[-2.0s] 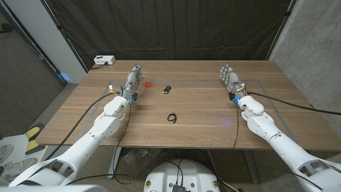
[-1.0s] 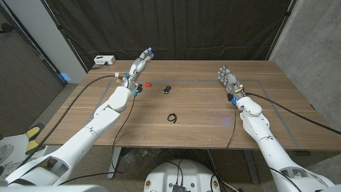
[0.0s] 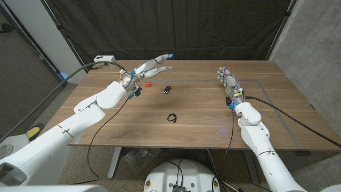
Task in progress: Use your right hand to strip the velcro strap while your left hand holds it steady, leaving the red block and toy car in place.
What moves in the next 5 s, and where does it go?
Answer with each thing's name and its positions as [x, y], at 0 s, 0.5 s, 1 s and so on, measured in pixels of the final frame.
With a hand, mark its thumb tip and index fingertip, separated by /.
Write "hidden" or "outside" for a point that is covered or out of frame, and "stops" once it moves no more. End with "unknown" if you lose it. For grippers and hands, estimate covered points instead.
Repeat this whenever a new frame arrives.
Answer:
left hand: [171, 67]/[172, 55] [174, 79]/[176, 66] [175, 91]/[179, 80] [171, 99]/[179, 90] [171, 102]/[181, 92] [172, 106]/[181, 97] [171, 108]/[179, 102] [169, 112]/[176, 107] [167, 116]/[174, 110] [165, 118]/[171, 113] [164, 119]/[168, 113]
right hand: [218, 77]/[220, 68] [218, 76]/[220, 67] [218, 78]/[221, 68] [219, 79]/[221, 70] [220, 79]/[223, 69] [220, 79]/[223, 70] [220, 79]/[222, 71] [219, 80]/[221, 71] [217, 81]/[219, 72] [215, 81]/[217, 73] [214, 82]/[215, 74]

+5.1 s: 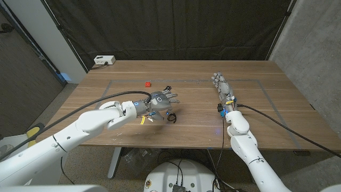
black velcro strap: [172, 118] [172, 118] [172, 118] [172, 118] [173, 117] [173, 117] [172, 115] hidden hidden [176, 97] [178, 93]
left hand: [164, 119]/[168, 114] [164, 120]/[169, 114] [165, 121]/[170, 114] [166, 121]/[171, 115] [167, 120]/[171, 117] [168, 120]/[171, 118] [168, 119]/[170, 118] [170, 117]/[171, 116] [173, 110]/[174, 108] [176, 103]/[177, 101] [178, 98]/[179, 97]

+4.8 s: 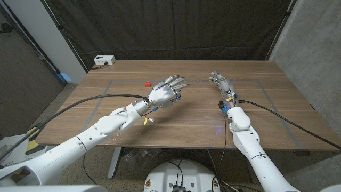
black velcro strap: [177, 95] [180, 91] [183, 88] [186, 85] [188, 85] [190, 84] [192, 84] [193, 83] stops
left hand: [177, 100]/[178, 98] [181, 96]/[181, 94] [184, 93]/[183, 91] [187, 90]/[186, 88] [190, 90]/[189, 88] [192, 89]/[191, 87] [194, 89]/[193, 87] [196, 89]/[195, 86] [197, 87]/[197, 85] stops
right hand: [210, 80]/[212, 74] [211, 80]/[211, 74] [210, 81]/[209, 75] [207, 83]/[206, 76] [206, 84]/[205, 76] [204, 85]/[204, 76] [200, 83]/[202, 75] stops

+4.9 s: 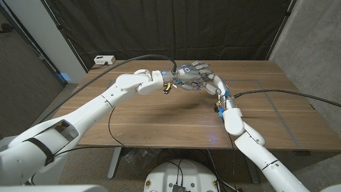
black velcro strap: [196, 83] [196, 84] [195, 84] [194, 84] [194, 82] [193, 77] [192, 71] [193, 69] [194, 67] [193, 64] [194, 63]
left hand: [199, 89]/[198, 87] [199, 90]/[197, 88] [198, 90]/[197, 88] [198, 89]/[197, 87] [198, 87]/[197, 85] [197, 81]/[196, 79] [196, 73]/[195, 71] [196, 68]/[195, 66] [196, 62]/[194, 62] [194, 59]/[194, 60] [195, 59]/[195, 60]
right hand: [202, 83]/[201, 76] [201, 85]/[200, 78] [202, 84]/[201, 78] [206, 83]/[204, 78] [209, 81]/[207, 77] [210, 81]/[209, 76] [212, 80]/[210, 75] [214, 77]/[212, 73] [215, 74]/[214, 70] [217, 72]/[216, 69] [218, 72]/[219, 67]

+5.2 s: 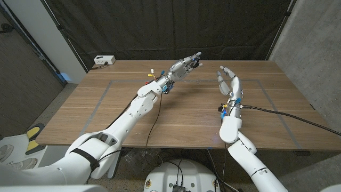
black velcro strap: [196, 63] [200, 62] [206, 63] [211, 65] stops
left hand: [197, 58]/[197, 59] [201, 56]/[203, 58] [206, 57]/[209, 58] [211, 59]/[213, 61] [211, 60]/[214, 62] stops
right hand: [218, 72]/[221, 67] [215, 73]/[219, 66] [214, 73]/[220, 68] [214, 74]/[221, 67] [211, 74]/[217, 66] stops

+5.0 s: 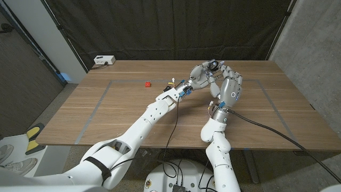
left hand: [213, 60]/[216, 62] [213, 61]/[215, 64] [212, 62]/[215, 65] [211, 61]/[213, 63] [208, 60]/[210, 60] [206, 59]/[206, 57] [207, 60]/[208, 56] [210, 62]/[212, 57] [211, 62]/[214, 58] [210, 61]/[212, 57] [209, 61]/[211, 55]
right hand: [210, 73]/[220, 65] [212, 72]/[219, 67] [213, 70]/[218, 69] [213, 70]/[217, 70] [211, 71]/[215, 69] [210, 71]/[213, 68] [208, 71]/[211, 68] stops

